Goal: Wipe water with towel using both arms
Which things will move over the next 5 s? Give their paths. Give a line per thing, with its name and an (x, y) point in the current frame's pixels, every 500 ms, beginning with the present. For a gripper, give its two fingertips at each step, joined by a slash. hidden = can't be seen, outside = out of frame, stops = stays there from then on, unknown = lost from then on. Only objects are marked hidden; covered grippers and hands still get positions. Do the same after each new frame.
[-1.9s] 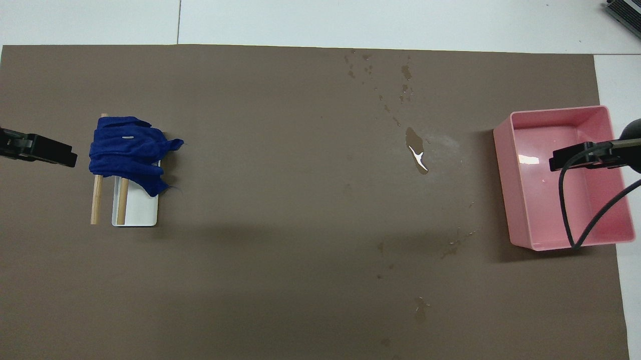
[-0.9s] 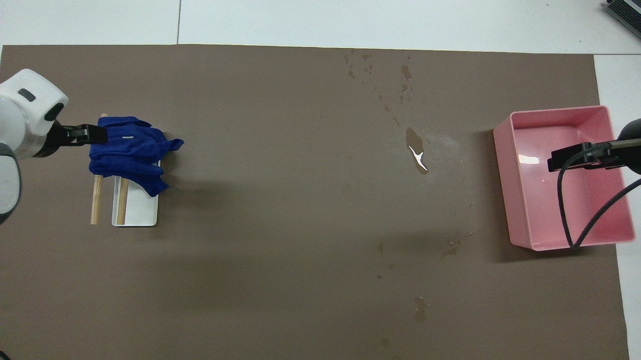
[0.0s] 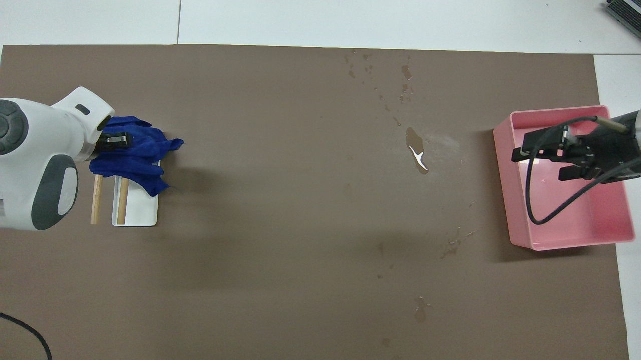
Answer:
blue towel: (130, 152) (130, 152) (130, 152) (130, 152) (130, 152) (148, 153) (192, 127) (252, 132) (296, 152) (317, 172) (322, 180)
robot's left gripper: (119, 141)/(86, 144) (104, 141)/(90, 142) (104, 142)/(90, 143) (106, 138)/(83, 140) (96, 138)/(92, 138) (129, 132)/(127, 135) (149, 96)/(149, 100) (206, 107)/(207, 112) (292, 140)/(292, 144) (299, 155)/(300, 160) (308, 173)/(308, 177)
robot's right gripper: (559, 174)/(515, 157) (481, 171)/(454, 131) (412, 175)/(399, 126) (386, 171)/(382, 119) (350, 182)/(344, 134) (347, 183)/(341, 135) (343, 186)/(336, 138) (341, 186)/(334, 138) (322, 186)/(319, 137) (318, 188)/(314, 139) (317, 189)/(313, 141)

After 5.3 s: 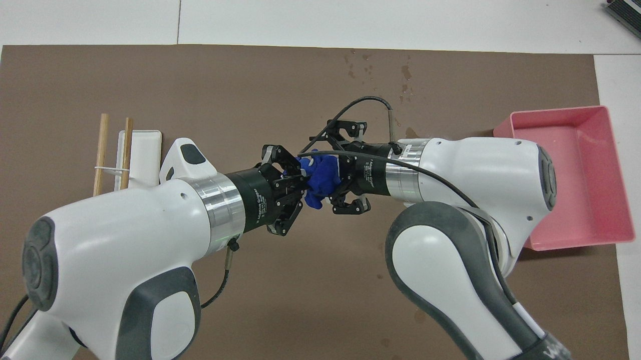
blue towel: (322, 179) (315, 166) (315, 166) (306, 176) (322, 193) (408, 181) (464, 163) (441, 151) (415, 133) (407, 120) (406, 115)
robot's left gripper: (307, 171)/(308, 175) (305, 166)/(305, 170) (304, 162)/(304, 170) (243, 117)/(239, 163) (172, 133)/(138, 163) (99, 160)/(44, 162) (89, 158)/(35, 158) (88, 160)/(35, 156) (87, 159)/(34, 156) (81, 162)/(27, 158) (80, 162)/(26, 158)
robot's right gripper: (317, 189)/(313, 141) (312, 174)/(310, 151) (311, 168)/(309, 158) (310, 179)/(308, 170) (349, 198)/(343, 192) (436, 183)/(429, 181) (466, 164)/(458, 166) (433, 152)/(426, 154) (411, 130)/(405, 132) (402, 111)/(395, 114) (402, 120)/(396, 122)

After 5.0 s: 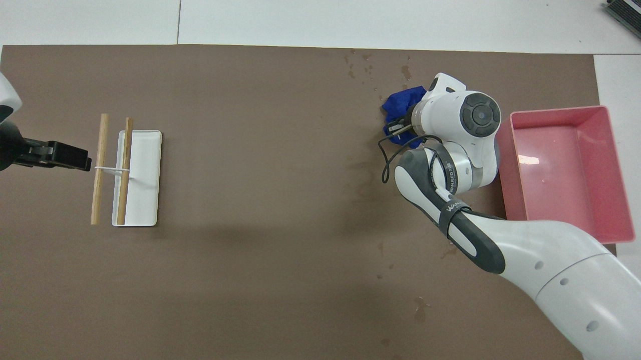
blue towel: (406, 115) (408, 120) (408, 120) (408, 121) (409, 121) (416, 135) (442, 187) (454, 204) (517, 208) (589, 195) (591, 171)
robot's right gripper: (402, 119)/(396, 121) (405, 131)/(399, 134) (405, 131)/(399, 134) (405, 131)/(399, 134) (405, 129)/(399, 132) (442, 176)/(436, 179) (455, 207)/(450, 210) (472, 217)/(466, 220) (515, 218)/(508, 222) (634, 204)/(626, 210) (624, 169)/(616, 176)

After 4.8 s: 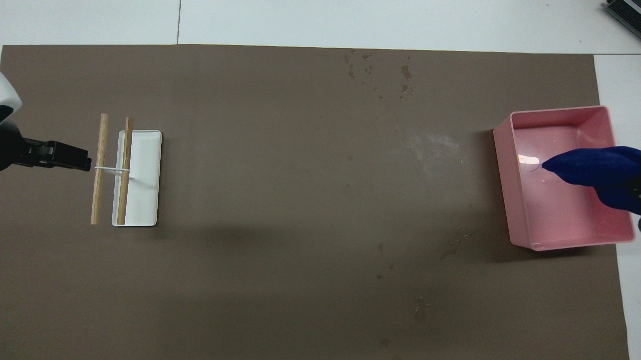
blue towel: (603, 174) (566, 165) (550, 182) stops
robot's right gripper: (639, 178)/(631, 185) (590, 168)/(584, 173) (602, 154)/(571, 174) outside/(613, 170) (621, 152)/(567, 172) (619, 158)/(565, 178) (623, 159)/(569, 179) (619, 160)/(566, 179) (620, 160)/(567, 178) (617, 160)/(564, 179) (625, 161)/(572, 178)

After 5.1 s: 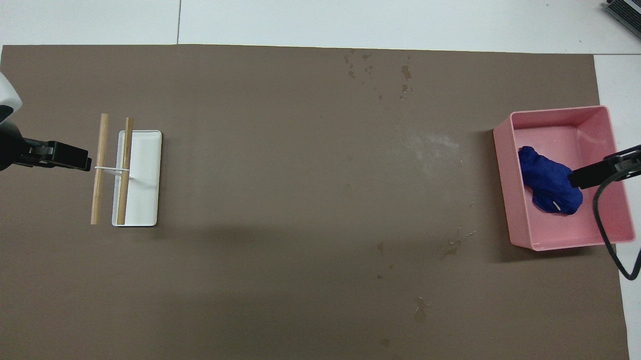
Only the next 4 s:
robot's right gripper: (628, 163)/(574, 180) (625, 163)/(572, 181) (629, 163)/(575, 180) (629, 163)/(576, 180) (630, 163)/(576, 180) (621, 147)/(567, 162) (605, 154)/(552, 168) (613, 167)/(559, 179) (613, 167)/(559, 179)

